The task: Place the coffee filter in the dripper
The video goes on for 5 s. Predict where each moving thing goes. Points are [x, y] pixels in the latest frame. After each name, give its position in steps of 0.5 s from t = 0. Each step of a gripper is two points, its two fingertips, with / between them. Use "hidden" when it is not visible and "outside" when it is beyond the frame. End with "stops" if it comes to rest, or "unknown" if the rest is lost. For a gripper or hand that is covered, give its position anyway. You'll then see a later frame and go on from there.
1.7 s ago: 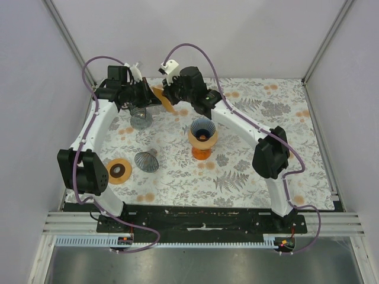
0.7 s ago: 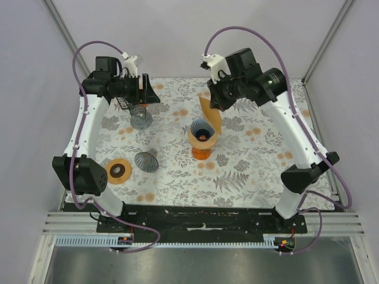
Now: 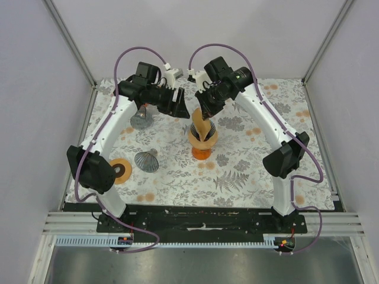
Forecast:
robot's left gripper: [179, 113]/[189, 116] [188, 117]/[192, 119] [195, 115]/[195, 115] [194, 120]/[195, 121] [193, 121]/[195, 121] [180, 115]/[190, 118] [170, 103]/[180, 104] [174, 122]/[182, 119] [184, 127]/[189, 124] [188, 129]/[191, 128] [188, 129]/[190, 128]
robot's right gripper: [203, 119]/[203, 119] [205, 121]/[205, 121] [204, 121]/[213, 115] [196, 111]/[197, 110] [200, 124]/[200, 124] [197, 120]/[197, 120] [205, 133]/[205, 133] [201, 133]/[201, 133] [201, 135]/[201, 135] [200, 135]/[200, 135] [199, 128]/[199, 128]

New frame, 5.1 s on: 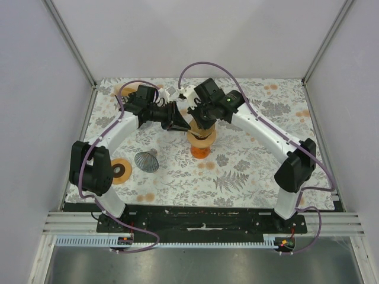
brown paper coffee filter: [201, 127] [201, 126] [201, 126] [201, 125] [201, 125] [202, 124] [203, 123] [216, 119] [254, 113] [257, 113] [257, 113]
orange carafe with blue dripper: [201, 137] [201, 137] [201, 137] [201, 137] [201, 137] [201, 137] [201, 136] [213, 132] [246, 128] stops
grey glass carafe: [141, 118] [141, 118] [141, 118] [141, 118] [141, 118] [141, 118] [141, 118] [141, 118] [141, 118] [148, 122] [156, 127]
robot's left gripper: [188, 129]/[190, 128] [188, 129]/[190, 128] [188, 129]/[190, 128] [186, 123]/[191, 121] [180, 116]/[187, 114] [147, 105]/[156, 103] [112, 116]/[121, 112] [113, 116]/[122, 112] [112, 116]/[121, 112] [122, 105]/[135, 106] [129, 110]/[135, 111]
robot's right gripper: [199, 127]/[199, 127] [199, 140]/[201, 119] [200, 139]/[200, 133] [201, 140]/[201, 136] [201, 146]/[200, 129] [186, 145]/[183, 124] [179, 156]/[177, 149] [199, 148]/[198, 142] [226, 142]/[227, 135] [194, 131]/[201, 115] [193, 137]/[200, 121]

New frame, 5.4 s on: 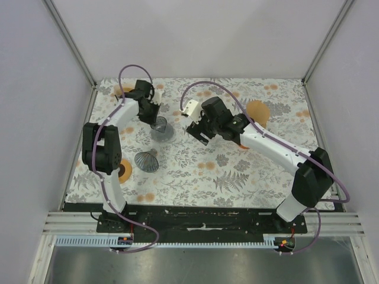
grey glass carafe: [162, 130] [179, 140] stops
wooden ring holder: [118, 171] [118, 171] [118, 171] [118, 171] [118, 171] [116, 166] [139, 131] [165, 113] [171, 115] [172, 118] [176, 126]
robot's left gripper: [155, 125]/[155, 125] [174, 133]/[179, 137] [156, 115]/[164, 123] [114, 156]/[124, 162] [109, 163]/[116, 168] [113, 167]/[113, 167] [119, 112]/[119, 112] [167, 109]/[167, 109] [174, 115]/[174, 115] [168, 105]/[174, 111] [112, 108]/[126, 107]
robot's right gripper: [198, 136]/[207, 121] [205, 140]/[215, 124] [204, 138]/[215, 122] [204, 141]/[214, 124] [205, 142]/[214, 125] [204, 143]/[214, 126] [196, 134]/[206, 113] [175, 117]/[184, 93] [171, 108]/[174, 99] [178, 109]/[182, 100] [183, 112]/[188, 106]

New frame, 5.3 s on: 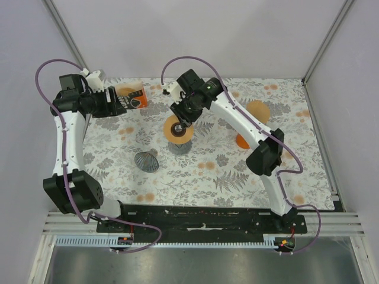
grey glass carafe: [179, 141] [180, 139] [179, 134] stops
wooden ring holder: [178, 130] [179, 135] [176, 131] [175, 127] [175, 121] [177, 118] [178, 116] [179, 115] [179, 115] [181, 122] [180, 124]
robot's left gripper: [112, 112]/[125, 110] [113, 114]/[126, 112] [113, 113]/[126, 112] [142, 114]/[152, 117] [159, 113]/[167, 117] [170, 117]/[171, 117] [171, 116]/[171, 116] [172, 116]/[172, 116] [169, 116]/[170, 115] [136, 108]/[148, 107] [134, 116]/[146, 116]
robot's right gripper: [183, 127]/[188, 121] [183, 133]/[188, 128] [179, 127]/[182, 125] [180, 122]/[180, 122] [181, 117]/[181, 117] [184, 112]/[184, 112] [181, 114]/[190, 106] [181, 111]/[192, 101] [182, 111]/[187, 107] [185, 123]/[190, 118] [182, 122]/[187, 117]

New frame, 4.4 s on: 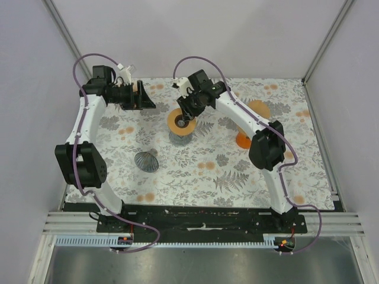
wooden ring holder: [182, 122] [180, 124] [178, 127] stops
grey ribbed glass dripper: [147, 161] [147, 161] [147, 161] [147, 160] [149, 148] [153, 136] [152, 130] [176, 114] [176, 121] stops
robot's left gripper: [144, 108]/[155, 106] [134, 115]/[147, 115] [131, 120]/[143, 125] [134, 151]/[143, 160] [141, 151]/[141, 151] [144, 136]/[144, 136] [142, 130]/[143, 130] [128, 111]/[141, 114] [127, 113]/[140, 116] [148, 115]/[160, 117] [167, 120]/[167, 120]
robot's right gripper: [185, 119]/[190, 115] [183, 121]/[188, 117] [178, 125]/[187, 116] [182, 111]/[193, 99] [185, 124]/[194, 113] [156, 126]/[165, 117] [161, 121]/[161, 121] [185, 105]/[185, 105] [182, 116]/[182, 116] stops

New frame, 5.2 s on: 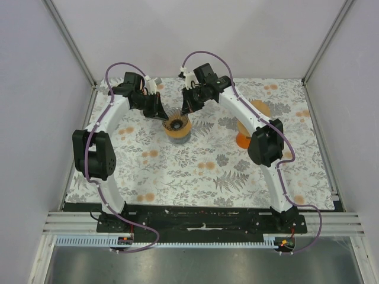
orange and black filter box: [131, 96] [131, 96] [131, 96] [131, 96] [131, 96] [130, 105] [131, 130] [136, 150] [137, 151] stops
robot's left gripper: [168, 119]/[168, 119] [170, 118]/[170, 118] [165, 117]/[171, 117] [153, 93]/[165, 95] [127, 85]/[138, 95] [135, 99]/[135, 99] [135, 126]/[135, 126] [139, 145]/[145, 150] [137, 136]/[141, 140] [135, 151]/[140, 154] [138, 149]/[138, 149]
robot's right gripper: [183, 115]/[183, 115] [183, 115]/[183, 115] [182, 117]/[187, 116] [179, 106]/[192, 99] [186, 108]/[200, 98] [190, 118]/[203, 109] [191, 118]/[204, 109] [191, 120]/[204, 110] [192, 122]/[205, 112] stops

